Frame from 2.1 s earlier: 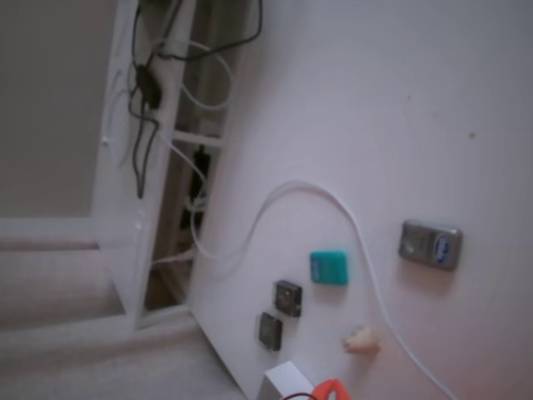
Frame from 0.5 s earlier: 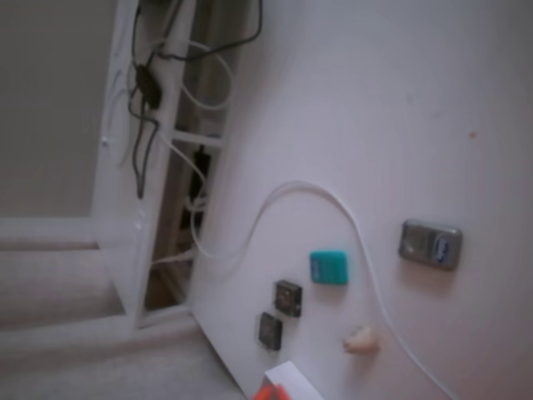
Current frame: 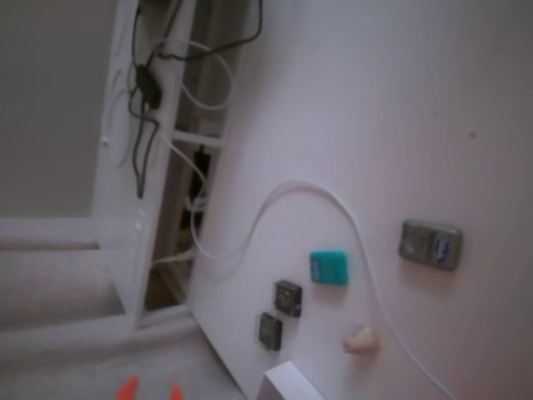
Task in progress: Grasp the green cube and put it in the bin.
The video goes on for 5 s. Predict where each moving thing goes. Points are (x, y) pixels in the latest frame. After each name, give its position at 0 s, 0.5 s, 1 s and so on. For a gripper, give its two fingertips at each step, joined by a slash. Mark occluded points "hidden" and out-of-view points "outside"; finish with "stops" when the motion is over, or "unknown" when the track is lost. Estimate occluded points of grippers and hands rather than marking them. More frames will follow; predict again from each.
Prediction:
green cube-like box: (329, 267) (329, 267) (329, 267) (329, 267) (329, 267) (330, 266) (327, 264) (272, 285) (195, 320) hidden hidden
orange robot gripper: (135, 377)/(177, 385) (168, 280)/(205, 325) (223, 262)/(252, 309) (279, 245)/(299, 293) (311, 238)/(326, 287) (324, 241)/(336, 286) (325, 243)/(336, 282) (269, 269)/(284, 294) (191, 308)/(211, 319) outside outside

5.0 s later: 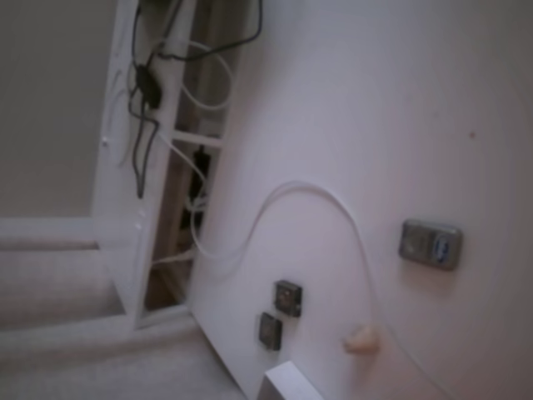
orange robot gripper: outside outside outside outside outside (306, 380)/(333, 387) (331, 386)/(337, 386) stops

